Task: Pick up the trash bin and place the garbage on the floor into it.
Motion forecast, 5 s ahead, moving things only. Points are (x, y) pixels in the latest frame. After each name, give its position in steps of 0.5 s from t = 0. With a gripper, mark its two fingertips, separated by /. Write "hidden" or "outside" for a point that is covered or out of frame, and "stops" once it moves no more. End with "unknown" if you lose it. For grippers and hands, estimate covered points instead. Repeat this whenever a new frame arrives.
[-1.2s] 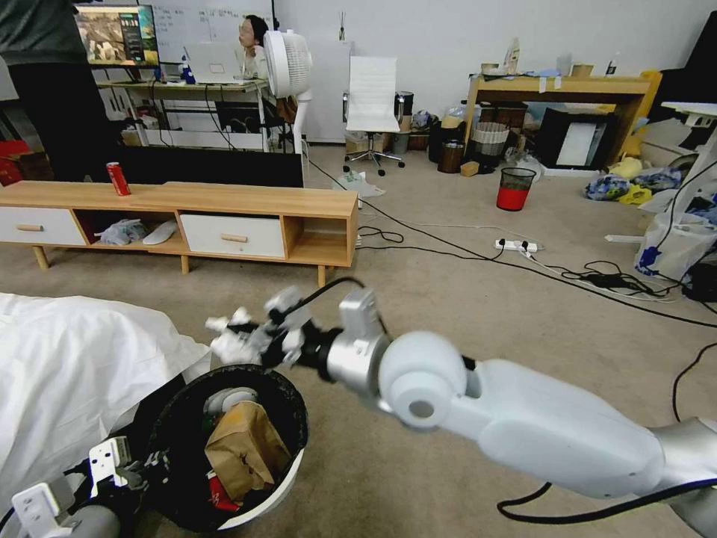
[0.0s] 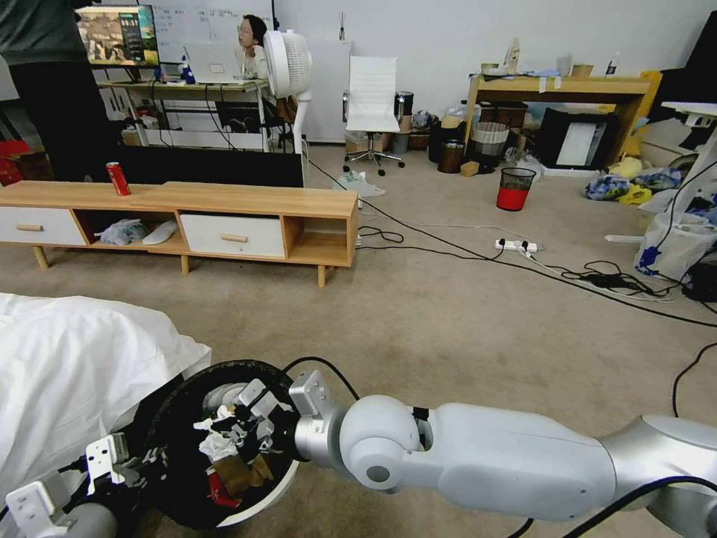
trash bin with black liner: (224, 445) (225, 446) (225, 447) (225, 448) (221, 447) (213, 449) (209, 453) (217, 452) (224, 450) (231, 445) (234, 442)
crumpled white tissue: (217, 438) (227, 440) (237, 442) (244, 442) (241, 441) (231, 443) (228, 447) (237, 447) (245, 446) (250, 442) (254, 440)
left gripper: (177, 458)/(160, 468) (177, 459)/(161, 469) (178, 460)/(161, 470) (178, 461)/(161, 471) (174, 462)/(157, 472) (163, 466)/(147, 476) (158, 471)/(141, 481) (166, 468)/(150, 478) (174, 465)/(158, 475) (180, 460)/(164, 470) (183, 457)/(166, 467)
right gripper: (215, 434)/(212, 425) (216, 438)/(212, 421) (218, 442)/(212, 416) (215, 436)/(209, 410) (248, 373)/(258, 348) (387, 240)/(431, 216) (535, 182)/(599, 176) (605, 243)/(673, 249) (646, 291)/(716, 301) (583, 337)/(659, 342) (539, 353)/(608, 355)

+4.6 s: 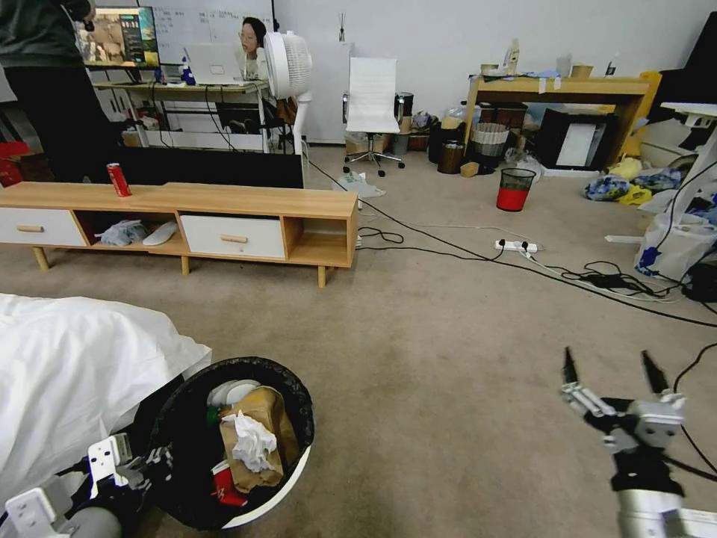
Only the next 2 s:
right gripper: (567, 347)/(644, 351) (532, 354)/(599, 356) (544, 349)/(615, 350) (550, 347)/(624, 349) (553, 348)/(627, 350)

